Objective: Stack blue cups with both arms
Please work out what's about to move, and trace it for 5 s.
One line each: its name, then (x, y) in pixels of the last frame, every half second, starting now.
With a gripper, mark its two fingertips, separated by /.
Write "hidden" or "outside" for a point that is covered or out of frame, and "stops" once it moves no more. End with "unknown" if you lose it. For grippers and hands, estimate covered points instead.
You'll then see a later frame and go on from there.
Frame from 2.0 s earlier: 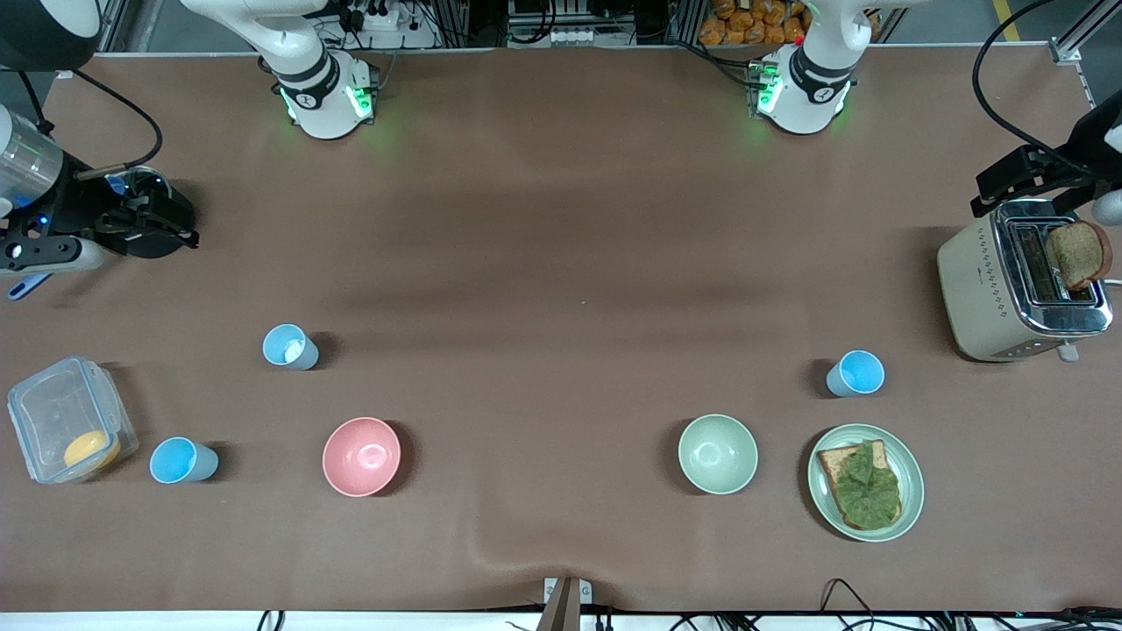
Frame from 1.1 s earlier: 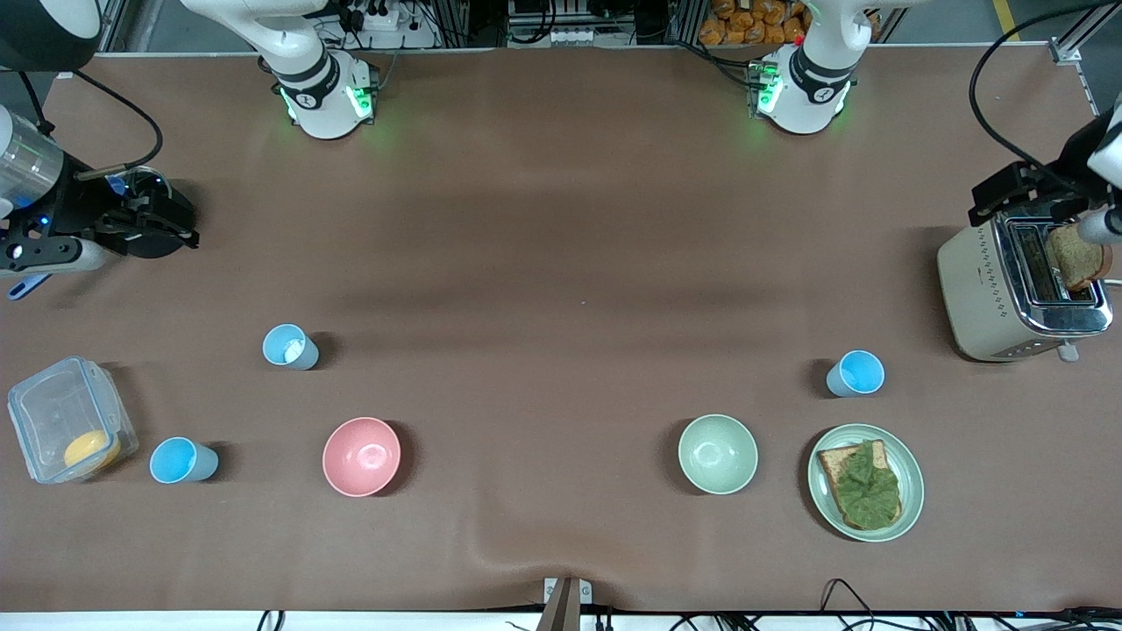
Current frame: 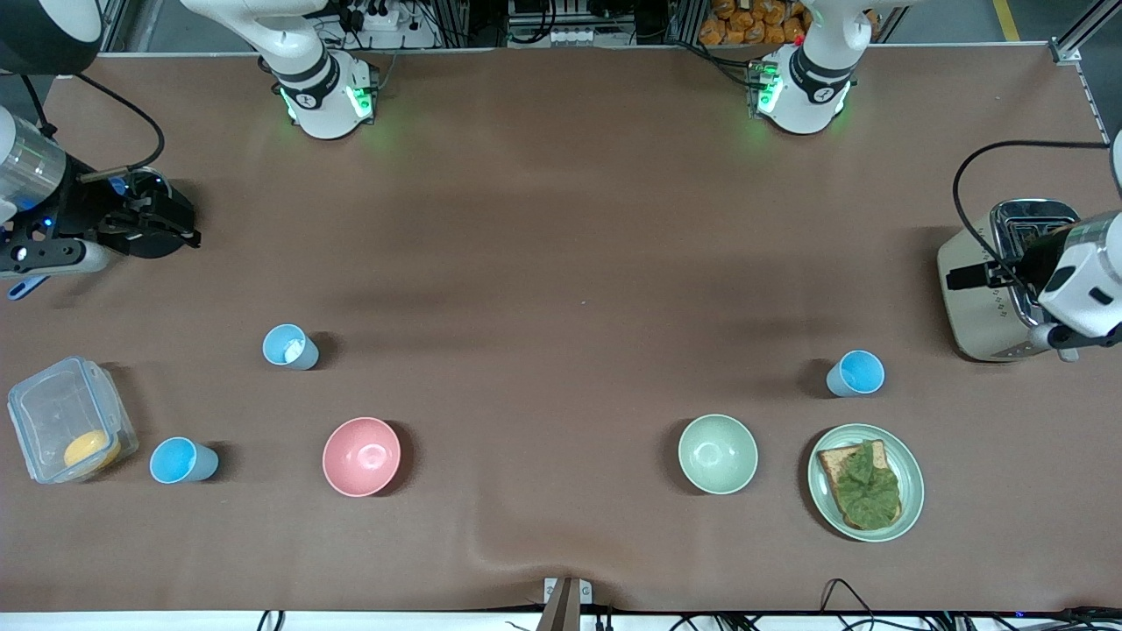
pale blue cup: (289, 347) (289, 347) (289, 347) (289, 347) (289, 347) (289, 346) (288, 340) (286, 335) (302, 321) (375, 303) (502, 291)
bright blue cup: (856, 373) (856, 373) (856, 373) (856, 373) (856, 373) (855, 373) (854, 373) (853, 373) (857, 369) (872, 375) (898, 378)
robot's left gripper: (951, 284)/(1012, 275) (932, 296)/(990, 288) (908, 303)/(964, 296) (884, 308)/(937, 303) (877, 338)/(927, 332) (876, 369)/(925, 362) (868, 371)/(915, 364) (862, 370)/(902, 364) (873, 368)/(880, 367) (888, 373)/(891, 373) (918, 377)/(921, 377)
robot's right gripper: (130, 247)/(196, 241) (134, 251)/(199, 244) (147, 253)/(211, 246) (243, 295)/(301, 283) (272, 326)/(322, 318) (282, 325)/(327, 321) (291, 330)/(315, 329) (300, 336)/(302, 336) (316, 317)/(319, 317) (389, 302)/(392, 302) (516, 290)/(518, 290)

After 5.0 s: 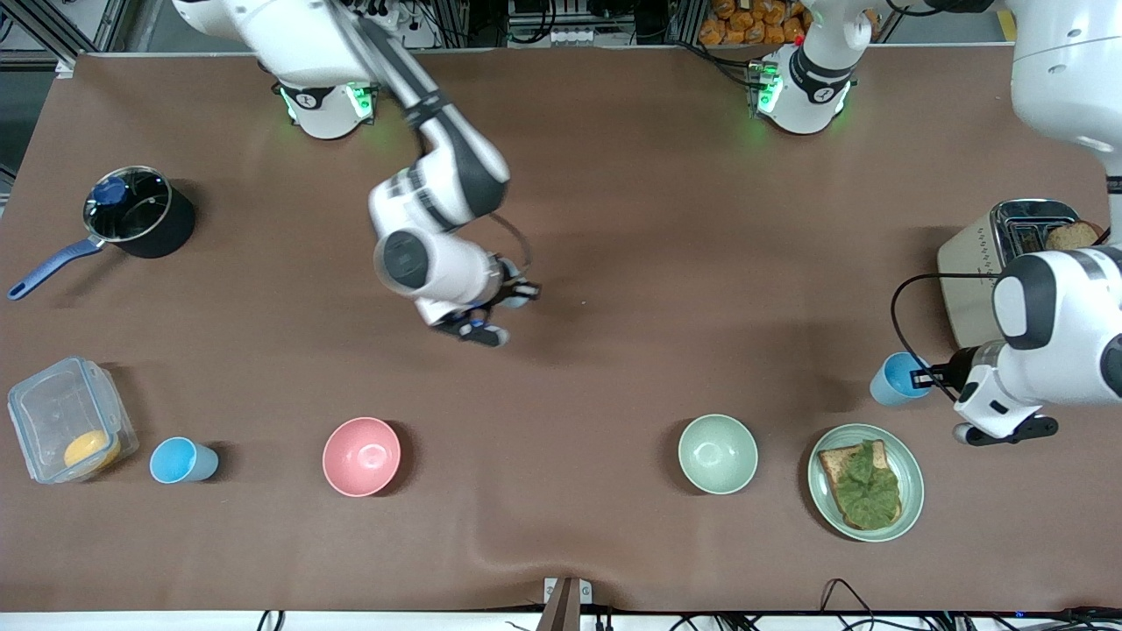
pale blue cup: (508, 291) (540, 301) stops
bright blue cup: (899, 379) (908, 359) (889, 336) (831, 312) (729, 287) (648, 296) (572, 312) (528, 307) (531, 289) stops
robot's left gripper: (919, 377)/(922, 376) (931, 356)/(934, 356) (912, 331)/(916, 331) (855, 309)/(858, 309) (744, 279)/(748, 278) (645, 270)/(648, 268) (578, 297)/(581, 295) (538, 297)/(540, 295) (542, 277)/(545, 275) stops
robot's right gripper: (521, 289)/(524, 290) (549, 298)/(551, 299) (546, 302)/(561, 304) (477, 281)/(526, 292) (295, 273)/(350, 272) (149, 270)/(212, 258) (100, 247)/(166, 239) stops

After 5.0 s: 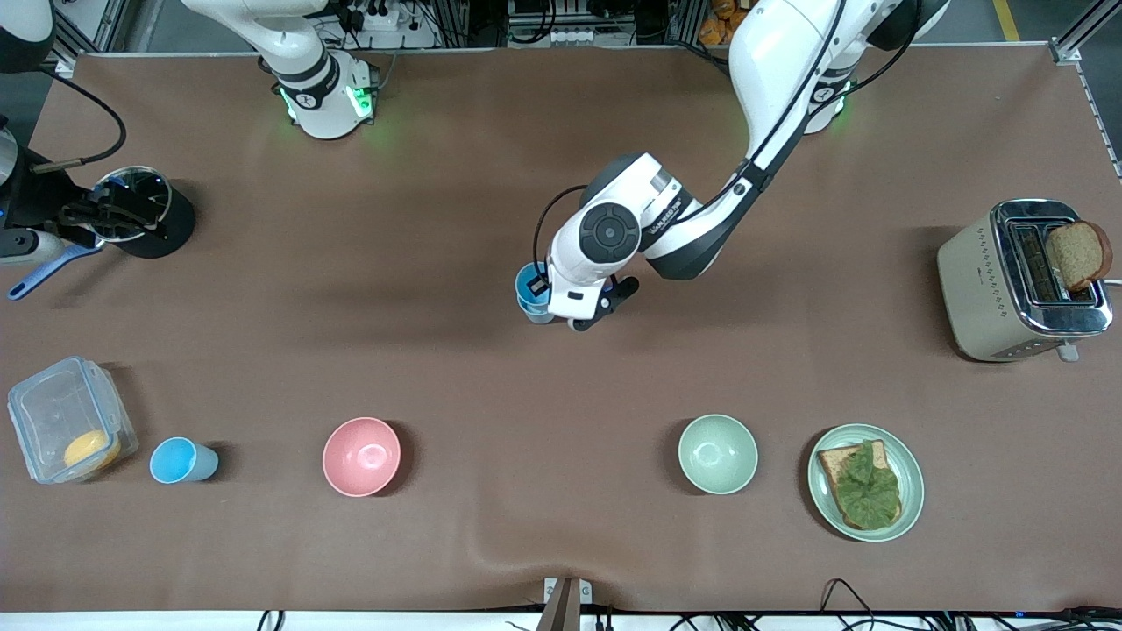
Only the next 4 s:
robot's left gripper: (551, 276)/(553, 274) (549, 275)/(552, 273) (535, 284)/(564, 267) (596, 311)/(640, 279) (705, 320)/(756, 289) (835, 283)/(901, 268) (962, 224)/(1035, 218) (980, 184)/(1059, 182) (982, 183)/(1062, 185)

